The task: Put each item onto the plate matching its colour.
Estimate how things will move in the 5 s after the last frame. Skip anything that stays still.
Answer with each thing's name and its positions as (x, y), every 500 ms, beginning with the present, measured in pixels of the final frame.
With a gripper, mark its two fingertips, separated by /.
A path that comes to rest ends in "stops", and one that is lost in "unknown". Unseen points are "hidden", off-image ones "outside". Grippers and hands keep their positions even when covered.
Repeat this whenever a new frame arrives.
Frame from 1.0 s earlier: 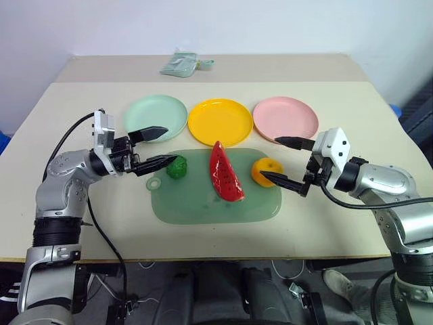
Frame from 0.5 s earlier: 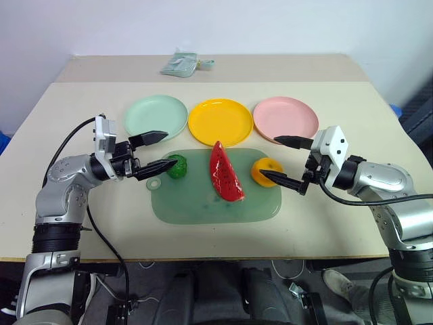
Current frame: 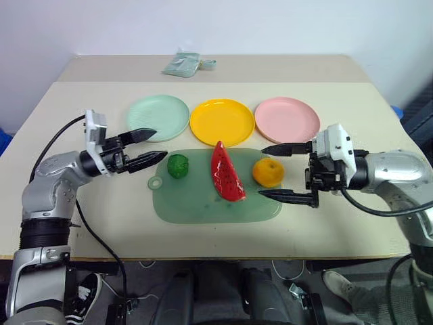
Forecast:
green lime: (177, 167) (177, 167) (177, 167) (154, 118) (148, 120) (150, 129) (147, 130) (150, 129) (143, 131) stops
left gripper: (157, 131)/(168, 152) (177, 142)/(188, 165) (179, 154)/(191, 177) (153, 110)/(171, 121) (144, 112)/(163, 110) (171, 89)/(192, 102) (183, 124)/(191, 148) (166, 144)/(168, 172) (170, 141)/(174, 170) (173, 143)/(177, 171) (173, 143)/(178, 171)
right gripper: (260, 151)/(258, 192) (249, 139)/(246, 181) (250, 138)/(244, 180) (250, 129)/(239, 170) (246, 108)/(227, 141) (256, 128)/(241, 163) (254, 110)/(234, 140) (240, 112)/(216, 122) (229, 146)/(208, 160) (223, 160)/(203, 179) (223, 167)/(213, 177)

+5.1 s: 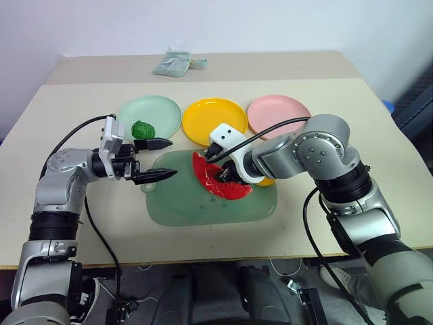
red watermelon slice: (219, 178) (220, 173) (244, 142) (281, 105) (286, 110) (287, 112) (289, 112) (289, 112) (288, 112) (288, 113) (292, 114)
orange fruit: (262, 171) (262, 171) (262, 171) (262, 171) (262, 171) (262, 171) (262, 172) (256, 161) (233, 129) (218, 129) (221, 129)
left gripper: (173, 143)/(178, 171) (173, 143)/(179, 171) (176, 133)/(186, 159) (179, 119)/(195, 142) (179, 125)/(193, 150) (187, 150)/(191, 178) (186, 147)/(192, 175) (183, 140)/(191, 166) (171, 128)/(187, 148) (167, 128)/(185, 148) (172, 130)/(186, 155)
right gripper: (223, 169)/(215, 177) (223, 163)/(217, 170) (248, 133)/(241, 140) (286, 97)/(277, 104) (300, 84)/(278, 98) (269, 137)/(254, 161) (265, 151)/(251, 173) (257, 149)/(243, 170) (237, 116)/(219, 138) (229, 115)/(214, 134) (272, 107)/(255, 135)

